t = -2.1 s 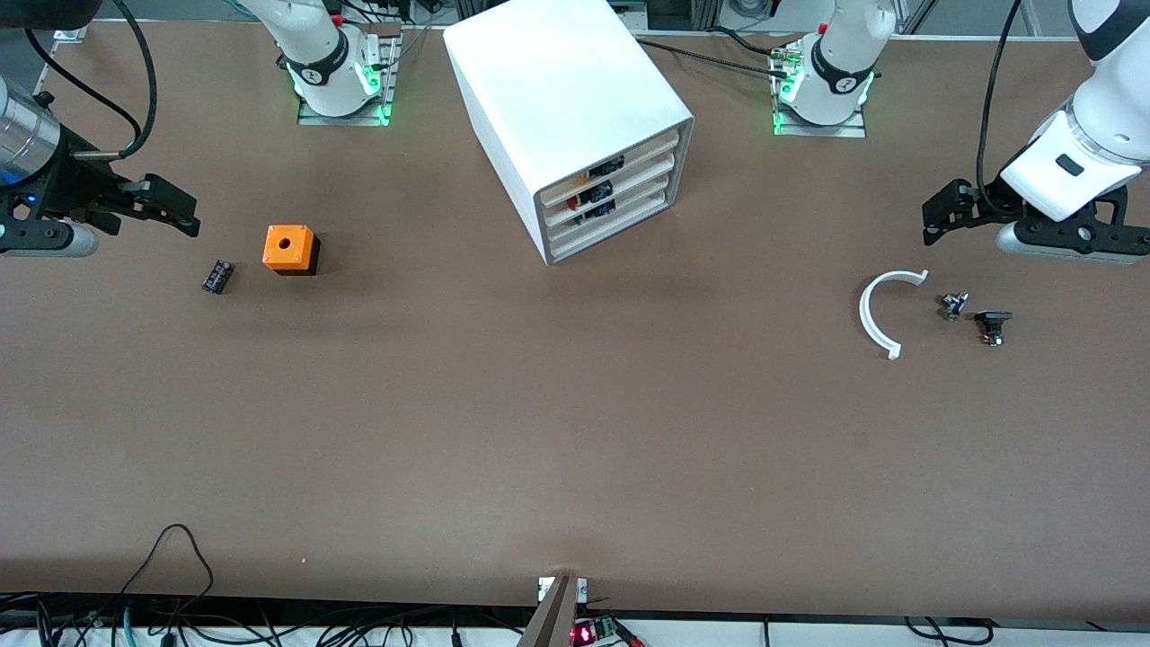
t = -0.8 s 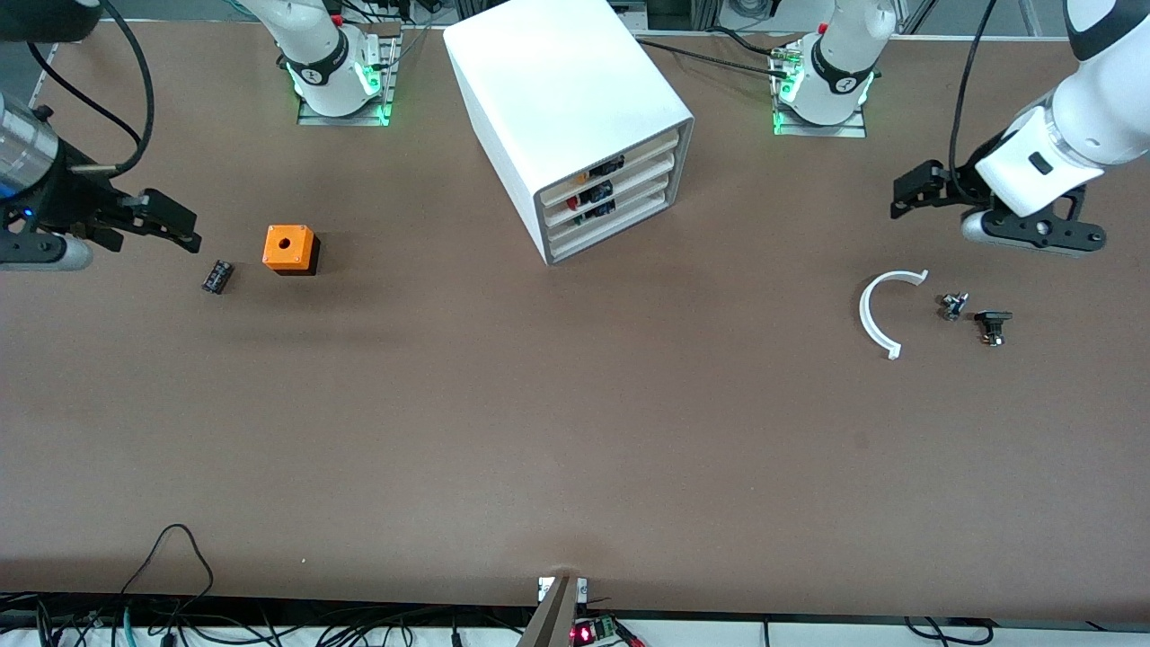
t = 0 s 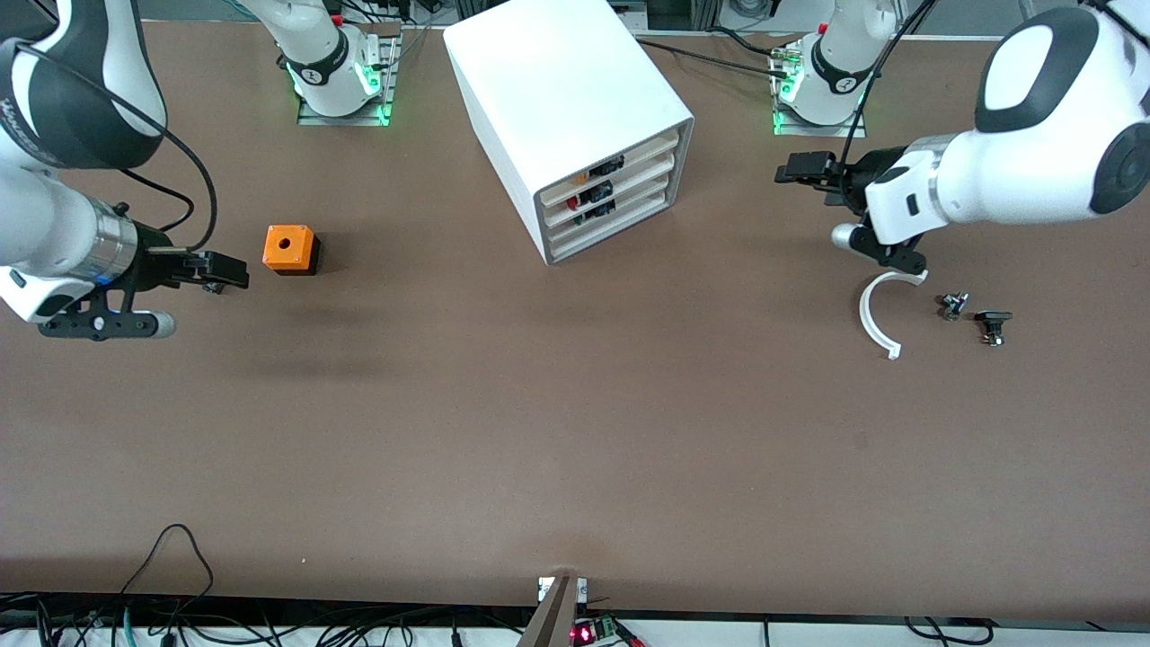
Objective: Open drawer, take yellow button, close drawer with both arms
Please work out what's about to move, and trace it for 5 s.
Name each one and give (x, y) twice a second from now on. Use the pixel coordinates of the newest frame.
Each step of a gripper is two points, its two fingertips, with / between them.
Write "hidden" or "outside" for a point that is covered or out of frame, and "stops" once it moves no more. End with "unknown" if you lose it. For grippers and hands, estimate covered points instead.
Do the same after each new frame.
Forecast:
white top drawer: (586, 120) (586, 120) (586, 120) (586, 120) (586, 120) (586, 120) (597, 137) (626, 182) (640, 205) stops
yellow button with black body: (600, 171) (600, 171) (600, 171) (600, 171) (600, 171) (600, 171) (612, 180) (644, 228) (659, 252) stops
robot's left gripper: (777, 175)/(822, 197) (711, 160)/(742, 192) (681, 164)/(698, 196) (662, 159)/(671, 188) (643, 147)/(651, 173) (637, 151)/(639, 158) (649, 166)/(651, 172) (696, 230)/(697, 236) (707, 234)/(712, 254) (769, 227)/(783, 262) (811, 245)/(849, 271)
robot's right gripper: (181, 282)/(243, 283) (210, 303)/(273, 302) (233, 306)/(296, 313) (284, 295)/(342, 315) (341, 286)/(394, 315) (379, 284)/(426, 321) (423, 285)/(460, 331) (486, 276)/(518, 325) (580, 246)/(609, 294) (622, 230)/(649, 277) (648, 226)/(673, 270)

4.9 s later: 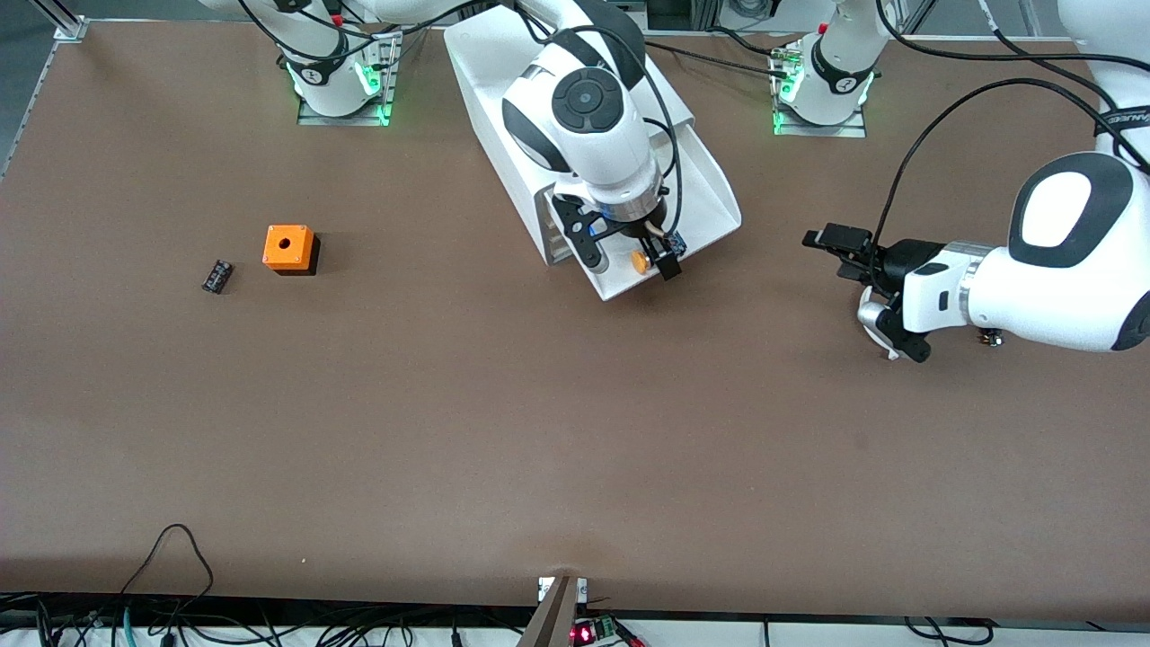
white top drawer: (640, 205) (640, 205) (640, 205) (640, 205) (640, 205) (640, 205) (640, 205) (629, 189) (611, 161) (593, 132) (586, 120)
yellow button with black body: (659, 252) (659, 252) (656, 250) (646, 251) (590, 273) (472, 321) (357, 365) (292, 393) (277, 396) stops
robot's left gripper: (804, 238)/(835, 267) (823, 259)/(877, 282) (857, 285)/(921, 307) (849, 300)/(915, 305) (807, 333)/(866, 322) (724, 339)/(773, 317) (683, 308)/(728, 283) (640, 268)/(687, 246) (621, 243)/(669, 224) (603, 210)/(650, 194) (594, 196)/(642, 180)
robot's right gripper: (642, 227)/(667, 272) (653, 223)/(678, 265) (661, 237)/(673, 256) (654, 237)/(664, 256) (618, 247)/(632, 267) (496, 301)/(517, 316) (342, 347)/(367, 352) (273, 384)/(296, 384) (269, 381)/(289, 382) (271, 379)/(291, 380) (255, 384)/(297, 387)

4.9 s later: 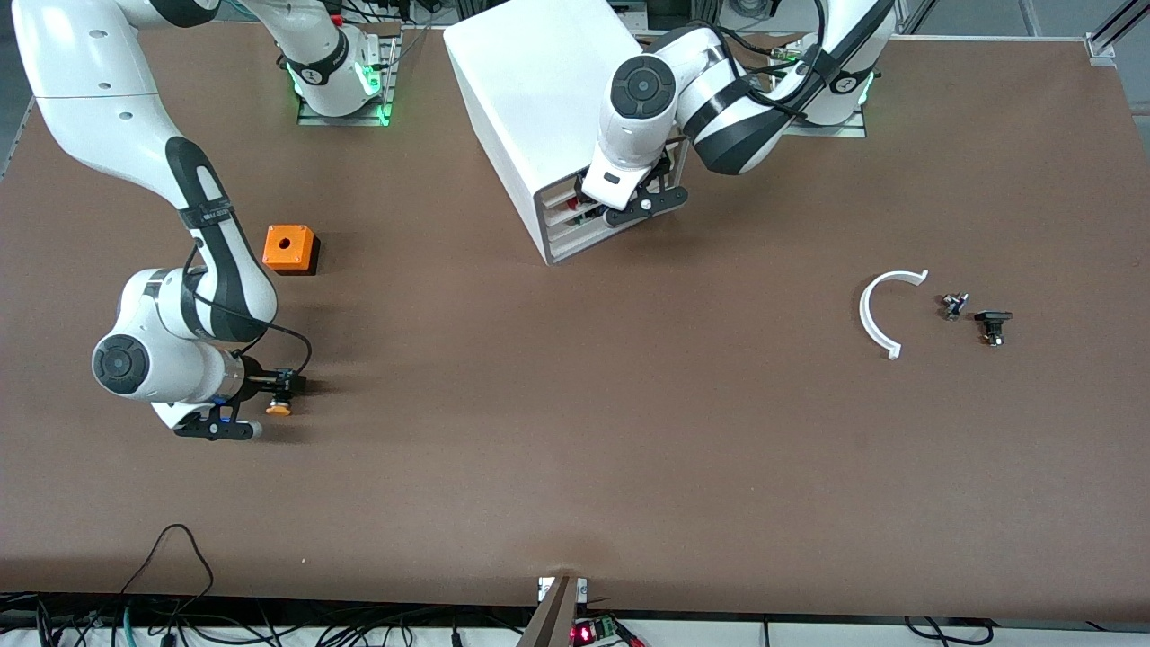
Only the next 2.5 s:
robot's left gripper: (595, 197)/(642, 181) (598, 196)/(645, 180) (667, 235)/(723, 225) (742, 266)/(806, 270) (842, 285)/(910, 295) (929, 258)/(1000, 269)
robot's right gripper: (261, 382)/(297, 385) (211, 379)/(263, 382) (155, 319)/(216, 323) (117, 270)/(185, 274) (96, 260)/(170, 263) (106, 255)/(179, 259)

